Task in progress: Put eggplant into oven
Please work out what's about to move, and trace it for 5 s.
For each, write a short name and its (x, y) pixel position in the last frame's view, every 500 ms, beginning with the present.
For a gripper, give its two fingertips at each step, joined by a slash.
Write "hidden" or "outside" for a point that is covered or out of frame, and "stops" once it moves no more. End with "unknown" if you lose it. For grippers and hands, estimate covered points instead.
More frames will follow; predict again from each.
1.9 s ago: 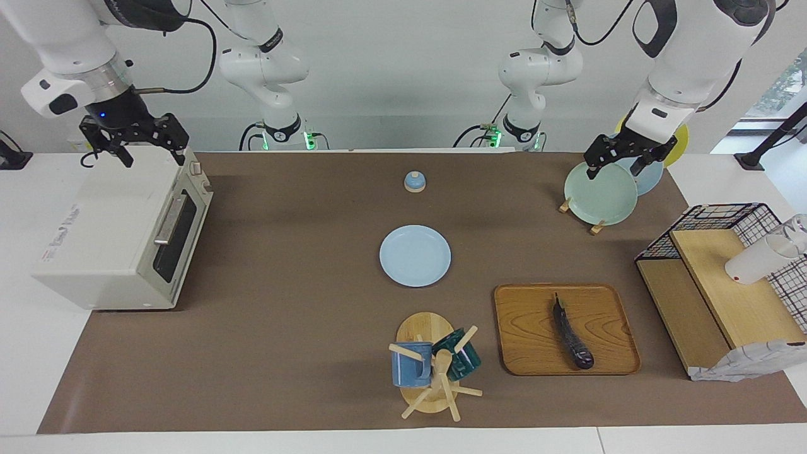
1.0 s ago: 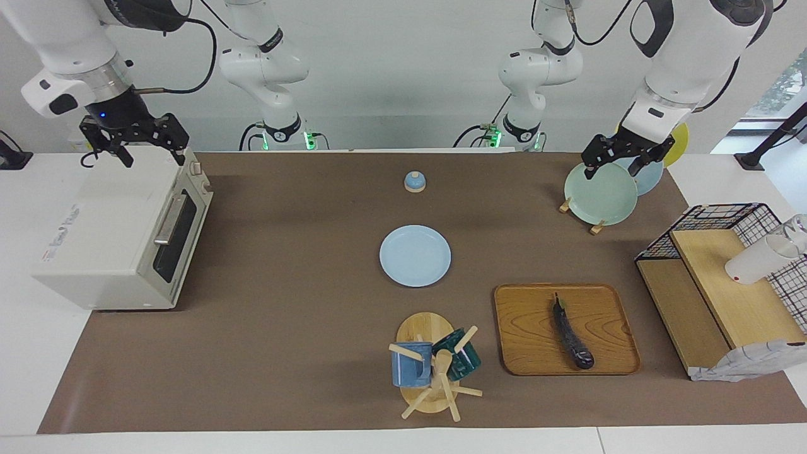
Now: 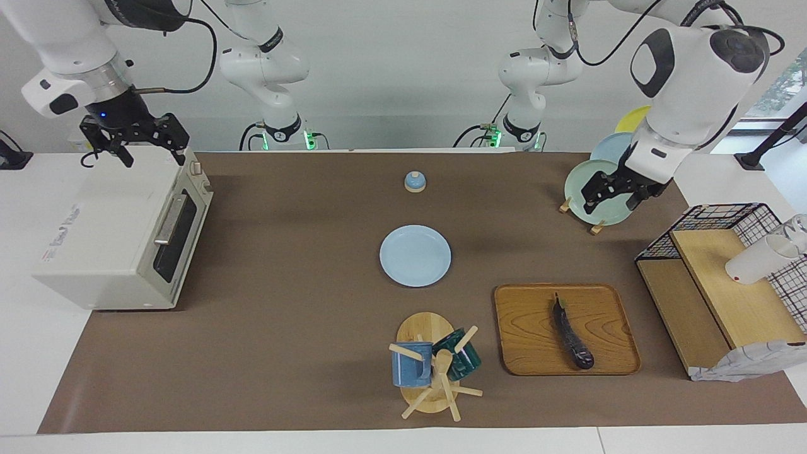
dark purple eggplant: (571, 335) (571, 335) (571, 335) (571, 335) (571, 335) (576, 337) (579, 322) (520, 259) (456, 236) (418, 245) (416, 249)
robot's left gripper: (590, 214)/(629, 210) (557, 279)/(595, 277) (553, 318)/(589, 317) (553, 327)/(589, 326) (551, 327)/(584, 327) (560, 329)/(575, 329) (568, 303)/(579, 302) (497, 236)/(508, 236) (424, 229)/(434, 229) (405, 244)/(414, 244) (406, 246)/(415, 246)
robot's right gripper: (130, 163)/(179, 163) (130, 163)/(179, 163) (130, 163)/(179, 163) (130, 163)/(179, 163) (130, 163)/(178, 162) (137, 162)/(182, 160) (169, 186)/(174, 186) (175, 201)/(175, 201) (177, 213)/(177, 213) (180, 215)/(180, 215) (191, 219)/(191, 219)

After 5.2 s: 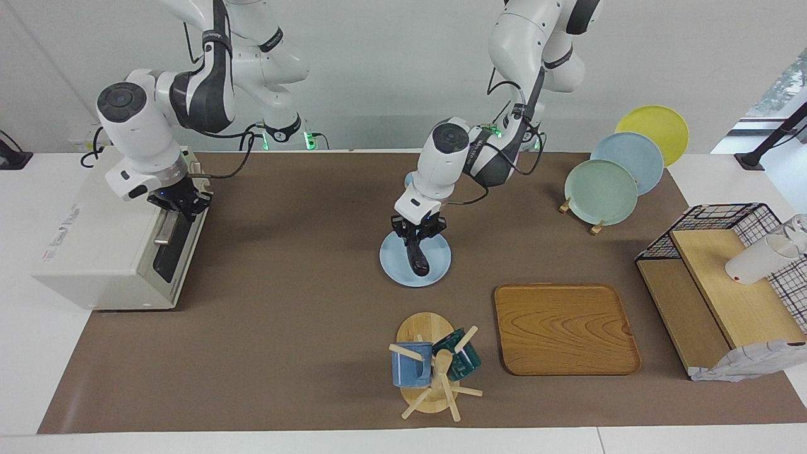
oven door with glass window: (179, 236) (179, 236) (179, 236) (190, 241) (208, 250) (215, 252) stops
robot's left gripper: (405, 247)/(420, 247) (428, 247)/(462, 248) (513, 243)/(551, 245) (566, 223)/(606, 223) (566, 189)/(606, 189) (580, 185)/(622, 183) (589, 168)/(632, 166) stops
robot's right gripper: (198, 223)/(198, 223) (187, 208)/(188, 208) (176, 210)/(177, 210) (191, 214)/(191, 214) (240, 240)/(241, 240) (249, 247)/(249, 247) (257, 257)/(257, 257) (326, 244)/(326, 244) (442, 231)/(448, 231) (447, 241)/(460, 242) (443, 246)/(456, 245)

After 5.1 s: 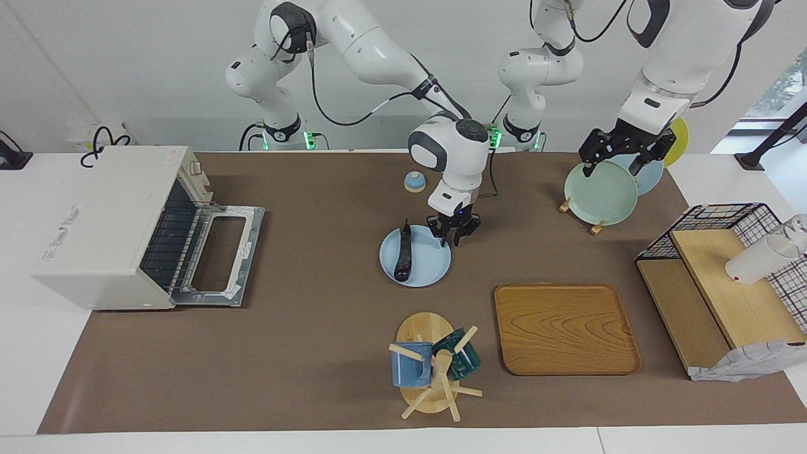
dark purple eggplant: (403, 255) (407, 245) (365, 237) (263, 236) (180, 236) (164, 236) (171, 237) stops
light blue plate: (415, 255) (412, 248) (371, 240) (271, 238) (186, 240) (168, 240) (174, 239) stops
robot's right gripper: (441, 247)/(453, 247) (437, 245)/(438, 245) (387, 239)/(388, 239) (276, 240)/(277, 240) (215, 232)/(216, 232) (202, 235)/(204, 235) (208, 228)/(218, 227) (255, 241)/(255, 241) (267, 256)/(267, 256) (259, 257)/(259, 257) (255, 257)/(255, 257)

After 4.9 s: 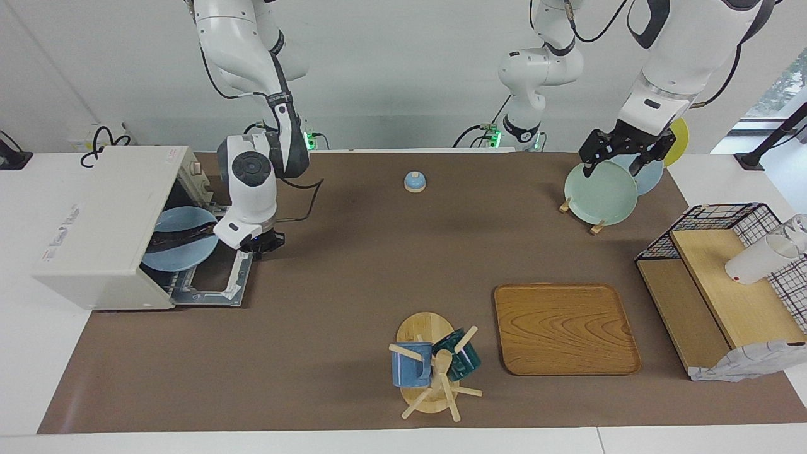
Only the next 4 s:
light blue plate: (179, 238) (179, 238) (174, 238) (157, 239) (149, 240) stops
oven door with glass window: (219, 255) (219, 254) (210, 250) (184, 239) stops
robot's right gripper: (257, 257)/(257, 257) (254, 256)/(255, 256) (235, 240)/(235, 240) (189, 221)/(189, 221) (169, 196)/(175, 195) (169, 179)/(192, 176) (159, 173)/(207, 170) (149, 173)/(197, 172) (148, 172)/(197, 171)

